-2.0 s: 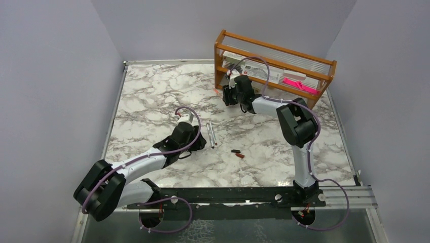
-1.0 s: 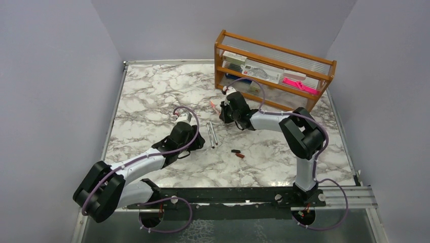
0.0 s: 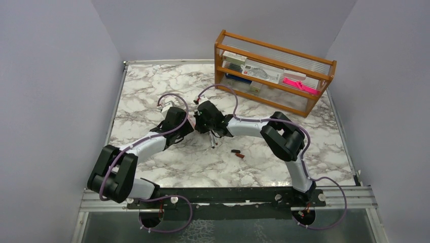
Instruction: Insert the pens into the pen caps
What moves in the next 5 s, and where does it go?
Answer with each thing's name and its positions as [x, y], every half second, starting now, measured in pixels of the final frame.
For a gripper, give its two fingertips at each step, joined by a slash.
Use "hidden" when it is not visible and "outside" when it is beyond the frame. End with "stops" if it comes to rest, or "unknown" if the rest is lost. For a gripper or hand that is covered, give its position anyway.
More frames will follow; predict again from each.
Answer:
white pen with red tip: [214, 133] [214, 133] [214, 133] [214, 133] [214, 133] [214, 133] [214, 133] [214, 133] [214, 133] [217, 132] [219, 116]
robot's left gripper: [181, 132]/[191, 127] [179, 131]/[188, 124] [182, 123]/[190, 117] [181, 119]/[189, 114] [185, 121]/[187, 121] [185, 115]/[188, 115] [188, 111]/[194, 111] [189, 112]/[198, 112] [189, 106]/[199, 104] [193, 108]/[202, 107] [216, 109]/[220, 109]
robot's right gripper: [196, 128]/[197, 127] [193, 131]/[196, 130] [202, 135]/[205, 133] [206, 130]/[209, 128] [209, 130]/[212, 128] [211, 132]/[214, 130] [212, 131]/[215, 130] [212, 131]/[215, 130] [212, 134]/[216, 132] [216, 133]/[217, 132] [220, 116]/[221, 115]

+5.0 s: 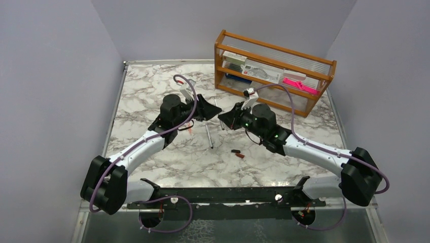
white pen with red tip: [219, 115] [218, 114] [220, 110] [219, 107] [219, 106] [222, 106] [226, 115] stops
robot's left gripper: [217, 109]/[222, 109] [226, 108]/[226, 108] [227, 102]/[228, 102] [228, 106]/[231, 106] [228, 108]/[229, 108] [231, 109]/[231, 109] [233, 119]/[234, 120] [232, 121]/[233, 121] stops
robot's right gripper: [219, 116]/[220, 116] [218, 116]/[219, 116] [219, 120]/[222, 119] [220, 119]/[221, 118] [220, 119]/[221, 118] [242, 138]/[248, 136] [247, 155]/[253, 153] [244, 157]/[244, 157] [243, 158]/[244, 158] [243, 150]/[243, 150] [240, 143]/[240, 143]

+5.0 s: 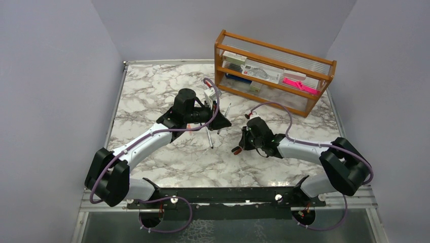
white pen with red tip: [224, 118] [220, 115] [218, 114] [217, 114] [217, 114] [218, 116] [224, 121] [234, 130] [241, 133] stops
red pen cap: [238, 152] [238, 152] [238, 152] [237, 152] hidden hidden [238, 136] [245, 113] [248, 106] stops
robot's left gripper: [231, 123]/[232, 124] [226, 119]/[227, 120] [225, 117]/[225, 118] [224, 117]/[225, 118] [224, 117]/[225, 118] [224, 118]/[225, 118] [229, 123]/[230, 124] [242, 134]/[242, 134] [249, 140]/[249, 141] stops
robot's right gripper: [240, 143]/[240, 143] [242, 133]/[253, 135] [241, 145]/[250, 147] [239, 147]/[247, 149] [237, 149]/[244, 151] [239, 150]/[240, 150] [239, 137]/[240, 137] [246, 107]/[247, 107] stops

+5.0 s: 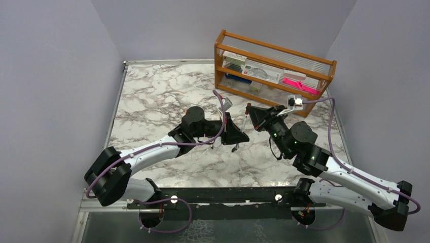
white pen with red tip: [242, 131] [243, 129] [244, 129] [246, 128] [246, 118] [244, 93] [229, 104] [196, 118] [194, 121] stops
red pen cap: [248, 109] [248, 110] [249, 112] [251, 112] [249, 102] [243, 76] [230, 89] hidden hidden hidden hidden
robot's left gripper: [249, 138]/[250, 139] [250, 136]/[250, 137] [251, 133]/[252, 134] [254, 131]/[255, 131] [256, 127]/[256, 128] [253, 93]/[254, 94] [238, 103]/[239, 104] [196, 118]/[197, 117] [196, 124]/[197, 123] stops
robot's right gripper: [249, 106]/[250, 106] [248, 107]/[249, 107] [248, 111]/[248, 111] [250, 113]/[250, 113] [250, 112]/[251, 112] [238, 136]/[239, 136] [247, 135]/[247, 135] [251, 137]/[251, 137] [253, 139]/[253, 139] stops

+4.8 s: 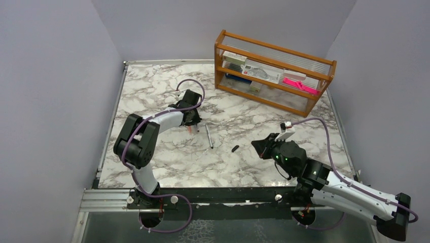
white pen with black tip: [209, 136] [209, 136] [209, 136] [209, 136] [218, 136] [221, 120] [221, 115] [220, 116] [222, 111] [223, 111] [214, 104]
robot's left gripper: [196, 122]/[198, 121] [195, 119]/[197, 119] [184, 110]/[186, 109] [175, 120]/[178, 119] [190, 117]/[192, 116] [211, 103]/[214, 106] [223, 108]/[226, 112] [227, 109]/[227, 109] [229, 104]/[230, 105] [233, 109]/[233, 109] [221, 98]/[222, 98]
robot's right gripper: [253, 141]/[253, 141] [248, 142]/[249, 142] [208, 130]/[216, 127] [206, 138]/[211, 135] [215, 136]/[216, 136] [224, 115]/[225, 115] [220, 117]/[221, 117] [218, 120]/[221, 118] [220, 122]/[221, 122] [220, 121]/[221, 120] [241, 134]/[247, 133]

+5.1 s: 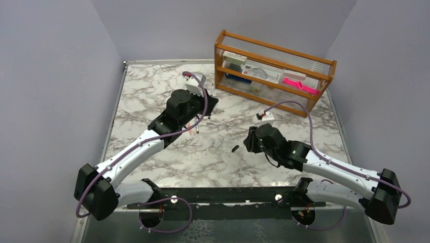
white pen with black tip: [211, 102] [205, 111] [204, 115] [205, 116] [205, 117] [205, 118] [216, 123] [241, 137] [245, 137] [248, 135] [248, 134]
black pen cap: [235, 148] [235, 148] [235, 148] [233, 146] [233, 146] [233, 146] [236, 138] [248, 113] [254, 110] stops
robot's left gripper: [217, 99]/[218, 99] [211, 109]/[211, 110] [210, 113]/[210, 113] [211, 114]/[212, 114] [211, 114]/[212, 114] [211, 115]/[212, 115] [223, 123]/[224, 123] [250, 137]/[250, 138] [254, 138]/[255, 138] [257, 135]/[257, 135] [257, 134]/[257, 135]
robot's right gripper: [245, 141]/[250, 140] [244, 154]/[244, 154] [239, 151]/[239, 151] [236, 143]/[237, 143] [233, 137]/[241, 136] [231, 144]/[234, 143] [236, 133]/[237, 133] [251, 108]/[251, 108] [256, 106]/[257, 106] stops

